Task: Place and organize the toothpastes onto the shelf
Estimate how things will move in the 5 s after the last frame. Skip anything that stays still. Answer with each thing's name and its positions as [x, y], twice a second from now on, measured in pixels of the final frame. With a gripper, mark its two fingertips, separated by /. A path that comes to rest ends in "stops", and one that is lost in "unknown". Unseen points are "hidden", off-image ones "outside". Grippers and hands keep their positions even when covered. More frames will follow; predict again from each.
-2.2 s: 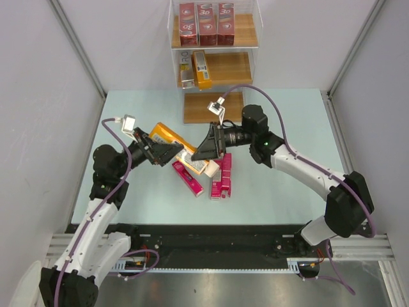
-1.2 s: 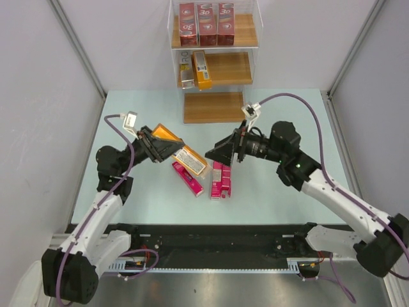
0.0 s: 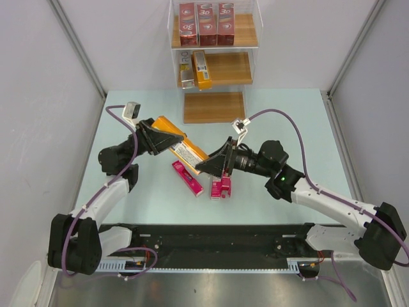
orange toothpaste box: [181, 145] [183, 142] [207, 130] [216, 129] [220, 106] [224, 82] [219, 71] [216, 67] [216, 67] [220, 68] [222, 68]
robot's left gripper: [185, 134]/[183, 136] [187, 133]/[181, 138] [162, 119]/[176, 116] [125, 146]/[146, 136] [127, 147]/[149, 137] [129, 147]/[151, 139] [131, 149]/[153, 140] [133, 148]/[154, 140] [133, 148]/[155, 140] [135, 150]/[156, 142] [137, 150]/[158, 143]
robot's right gripper: [196, 165]/[199, 161] [199, 160]/[201, 157] [222, 144]/[226, 143] [227, 147]/[231, 148] [225, 125]/[229, 127] [230, 96]/[233, 99] [222, 78]/[225, 83] [217, 76]/[219, 82] [214, 71]/[220, 83] [209, 92]/[225, 101] [216, 98]/[233, 106]

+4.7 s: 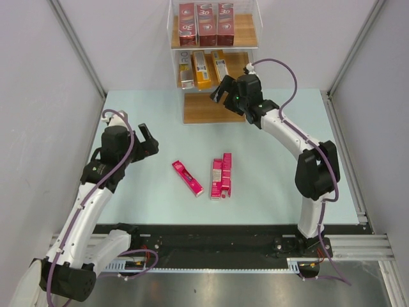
pink toothpaste box: [187, 178] [187, 178] [187, 178] [187, 178] [187, 178] [188, 178] [186, 171] [183, 160] [182, 155] [181, 151] [181, 146]
robot's left gripper: [135, 150]/[156, 142] [141, 151]/[162, 144] [153, 152]/[172, 147] [156, 154]/[175, 149] [152, 154]/[167, 146] [155, 157]/[170, 150] [163, 156]/[175, 149] [173, 149]/[182, 145] [181, 147]/[184, 145] [181, 143]/[183, 141] [180, 133]/[180, 132]
robot's right gripper: [211, 97]/[228, 105] [218, 104]/[237, 111] [219, 152]/[241, 149] [197, 183]/[215, 173] [188, 196]/[204, 186] [193, 192]/[198, 188] [193, 176]/[199, 172] [191, 174]/[197, 170] [191, 174]/[197, 170] [185, 174]/[203, 163] [207, 156]/[215, 158]

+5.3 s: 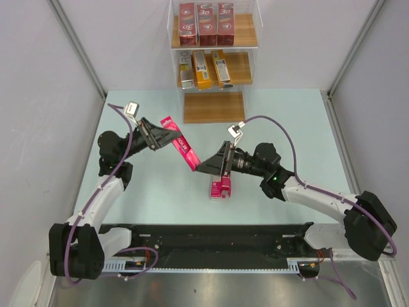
pink toothpaste box: [181, 143] [181, 143] [188, 139] [200, 138] [200, 140] [198, 131] [195, 111] [193, 107] [194, 110] stops
robot's left gripper: [180, 133]/[180, 132] [180, 133]/[180, 132] [180, 137]/[181, 133] [157, 139]/[172, 132] [132, 146]/[154, 139] [134, 147]/[157, 141] [138, 149]/[160, 144] [139, 151]/[161, 146] [141, 153]/[163, 148] [144, 155]/[165, 151] [151, 156]/[171, 153]
robot's right gripper: [195, 167]/[199, 168] [193, 165]/[194, 166] [196, 161]/[198, 161] [210, 158]/[212, 158] [208, 162]/[211, 163] [202, 144]/[205, 146] [196, 124]/[199, 128] [191, 114]/[193, 118] [188, 117]/[199, 128] [189, 140]/[204, 147] [192, 162]/[210, 164]

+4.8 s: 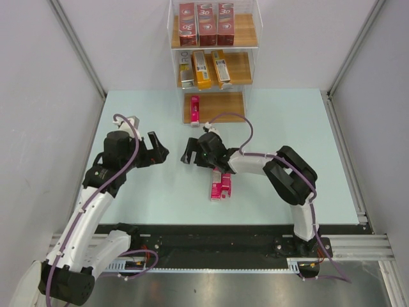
pink toothpaste box with white label: [216, 181] [216, 181] [216, 181] [216, 181] [219, 181] [218, 182] [207, 168] [191, 143] [188, 138] [188, 139] [203, 138]
robot's left gripper: [147, 154]/[168, 151] [165, 162]/[185, 160] [194, 171]/[213, 173] [204, 167]/[221, 169] [209, 168]/[223, 170] [218, 170]/[227, 171] [219, 169]/[223, 170] [193, 133]/[196, 132] [190, 126]/[191, 125] [189, 126]/[192, 125] [167, 127]/[183, 123]
robot's right gripper: [183, 159]/[201, 162] [209, 153]/[227, 155] [253, 145]/[273, 149] [256, 148]/[277, 153] [259, 148]/[280, 152] [258, 150]/[278, 155] [256, 153]/[276, 156] [213, 161]/[230, 158] [186, 161]/[193, 158] [186, 160]/[189, 159] [202, 156]/[206, 156]

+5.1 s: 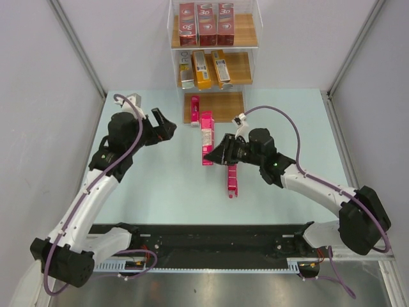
pink toothpaste box with white label: [207, 138] [209, 143] [205, 122] [203, 121] [204, 121] [206, 121] [206, 119] [206, 117] stops
robot's left gripper: [155, 130]/[175, 125] [146, 142]/[169, 138] [150, 144]/[173, 142] [159, 146]/[181, 146] [163, 149]/[185, 150] [163, 149]/[185, 150] [163, 150]/[185, 150] [163, 150]/[185, 150] [162, 151]/[185, 151] stops
robot's right gripper: [204, 157]/[208, 157] [207, 158]/[211, 159] [203, 133]/[206, 135] [200, 128]/[207, 133] [202, 135]/[212, 141] [200, 151]/[200, 151] [204, 136]/[204, 136] [203, 135]/[203, 135] [192, 142]/[192, 142] [194, 138]/[194, 138] [202, 133]/[202, 133]

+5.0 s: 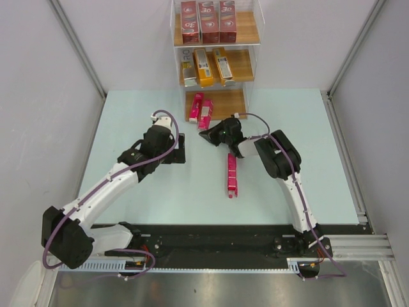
pink toothpaste box with white label: [206, 114] [203, 111] [202, 106] stops
pink toothpaste box: [232, 175] [232, 175] [232, 175] [232, 175] [232, 175] [232, 175] [232, 175] [231, 175] [221, 165] [221, 157] [218, 156]
robot's left gripper: [161, 153]/[184, 153] [161, 153]/[184, 153] [161, 153]/[184, 154] [161, 156]/[183, 156] [165, 155]/[187, 155] [168, 156]/[190, 157] [169, 156]/[190, 158] [170, 156]/[192, 157] [194, 152]/[211, 153] [209, 150]/[222, 149] [214, 151]/[226, 149]
robot's right gripper: [202, 133]/[202, 133] [207, 128]/[207, 128] [203, 118]/[203, 118] [209, 127]/[209, 127] [200, 125]/[215, 129] [226, 174]/[246, 171] [225, 182]/[240, 180] [229, 183]/[237, 182] [219, 172]/[226, 169] [221, 168]/[228, 166] [220, 168]/[227, 165]

